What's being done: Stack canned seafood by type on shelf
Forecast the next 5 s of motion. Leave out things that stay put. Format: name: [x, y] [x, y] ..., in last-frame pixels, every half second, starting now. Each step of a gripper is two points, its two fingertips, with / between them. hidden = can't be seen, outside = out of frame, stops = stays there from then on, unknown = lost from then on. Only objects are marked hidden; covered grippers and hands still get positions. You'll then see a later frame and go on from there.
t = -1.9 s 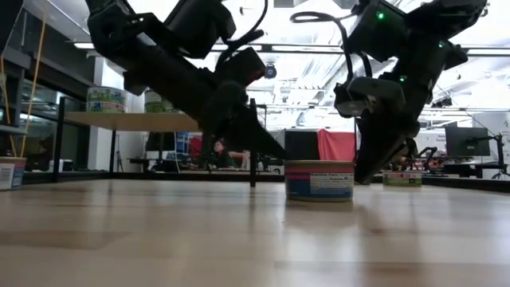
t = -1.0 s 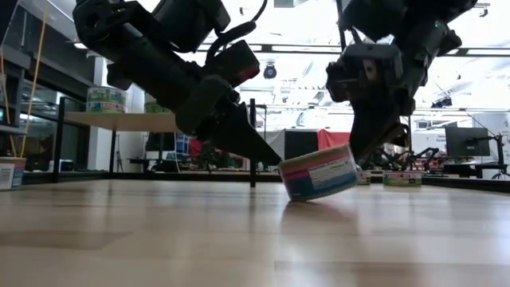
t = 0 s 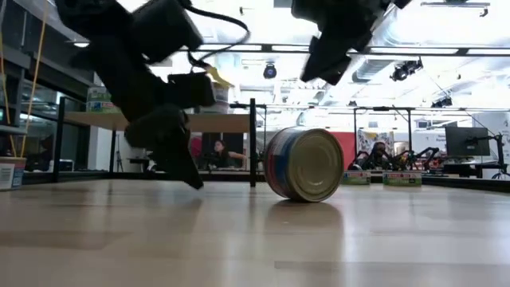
blue and pink seafood can: [304, 164] [314, 165] [312, 164] [217, 33] [215, 45] [214, 58] [212, 70] [212, 71] stops
robot's left gripper: [199, 178]/[199, 178] [184, 28]/[184, 28] outside outside outside outside outside outside outside outside outside
robot's right gripper: [306, 74]/[304, 81] [323, 130]/[293, 139] [322, 152]/[303, 150] [223, 24]/[223, 21] [216, 49]/[218, 40] [212, 73]/[214, 63] [213, 75]/[215, 64] [212, 75]/[215, 64] [212, 81]/[218, 65] [212, 71]/[220, 57] [208, 68]/[216, 57]

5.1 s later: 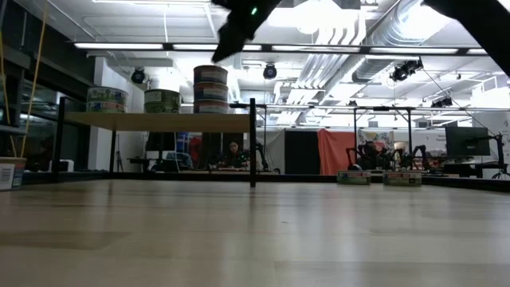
green Bumble Bee tuna can: [402, 179] [402, 179] [402, 179] [402, 179] [405, 179] [409, 179] [390, 182] [305, 187] [285, 187] [282, 188] [281, 189]
robot's left gripper: outside outside outside outside outside outside outside [207, 70]/[207, 70] [255, 117]/[255, 117] [257, 158]/[257, 158] [254, 165]/[254, 165]
robot's right gripper: [212, 60]/[220, 52] [250, 40]/[256, 60] [388, 108]/[371, 118] [382, 140]/[399, 132] [398, 167]/[398, 167] [405, 176]/[405, 176] [393, 180]/[393, 180] [286, 114]/[286, 114] [340, 117]/[340, 117] [343, 156]/[343, 156] [333, 208]/[333, 208]

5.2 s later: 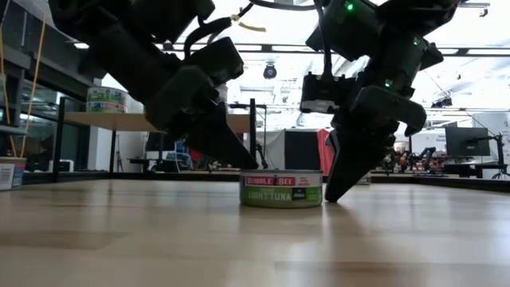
green Bumble Bee tuna can: [280, 189] [264, 175] [259, 171] [254, 166] [249, 162] [231, 149] [200, 121] [138, 51] [151, 71] [199, 19] [258, 20]
robot's left gripper: [251, 162]/[251, 162] [235, 175]/[235, 175] [221, 189]/[221, 189] [159, 154]/[159, 154] outside outside outside outside outside outside outside
robot's right gripper: [325, 205]/[325, 205] [300, 177]/[300, 177] [264, 128]/[264, 128] [248, 73]/[246, 76] [264, 95]/[236, 103] [263, 152]/[240, 150] [209, 101]/[205, 100] [140, 48]/[146, 45] [158, 67]/[164, 64] [208, 18]/[211, 20] [266, 14]/[266, 18]

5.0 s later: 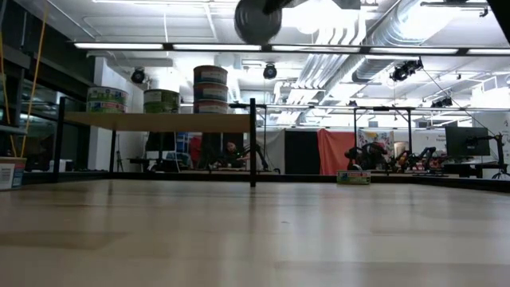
green Bumble Bee tuna can: [258, 20] [244, 7] [235, 0] [231, 0] [155, 42] [118, 70] [115, 67] [117, 64] [115, 73] [114, 83] [115, 85]
green Bumble Bee tuna can: [107, 96] [107, 96] [107, 96] [107, 96] [107, 96] [113, 99] [116, 100] stops
robot's left gripper: outside outside outside outside [134, 31]/[140, 33] [105, 56]/[108, 62] [115, 47]/[120, 52] [108, 45]/[110, 52] [116, 59]/[117, 65] [112, 69]/[113, 76] [116, 73]/[116, 85]
robot's right gripper: [266, 14]/[266, 18] outside outside outside [261, 5]/[264, 7] [262, 13]/[265, 16] [260, 12]/[263, 15] [255, 6]/[259, 12] stops

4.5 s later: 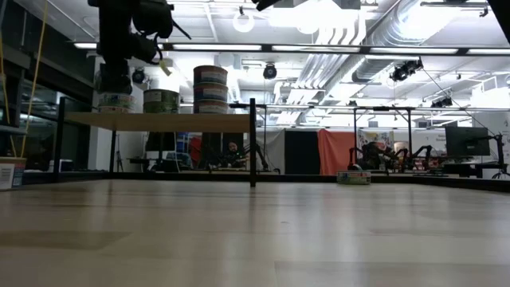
blue and pink seafood can: hidden hidden hidden hidden hidden hidden hidden hidden [86, 183] [240, 182] [239, 181]
robot's left gripper: [112, 69]/[113, 76] [116, 73]/[116, 85] [118, 69]/[118, 81] [114, 69]/[113, 81] [159, 50]/[160, 35] outside outside outside [90, 145]/[90, 145] [241, 126]/[241, 126] [204, 103]/[204, 103]
robot's right gripper: [253, 3]/[257, 11] [253, 3]/[257, 11] [252, 3]/[257, 11] [251, 2]/[256, 9] [255, 7]/[259, 14] [272, 36]/[273, 51] [403, 155]/[403, 155] [431, 146]/[431, 146] [367, 44]/[367, 44] [361, 61]/[361, 61] [327, 162]/[327, 162]

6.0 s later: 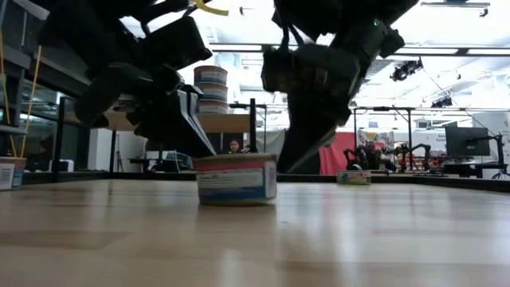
blue and pink seafood can: [236, 180] [222, 172] [208, 164] [206, 163] [206, 163] [208, 163] [193, 85] [187, 16] [213, 44] [211, 53] [212, 54]
robot's left gripper: [209, 154]/[209, 154] [189, 171]/[189, 171] [152, 128]/[152, 128] [157, 61]/[157, 61] [171, 13]/[171, 13] outside outside outside outside outside outside
robot's right gripper: [277, 171]/[277, 171] [245, 124]/[245, 124] [236, 79]/[236, 79] [232, 68]/[217, 85] [230, 123]/[211, 124] [227, 146]/[209, 143] [205, 108]/[198, 108] [197, 7]/outside [216, 49]/[218, 39] [215, 60]/[216, 49] [216, 60]/[218, 49]

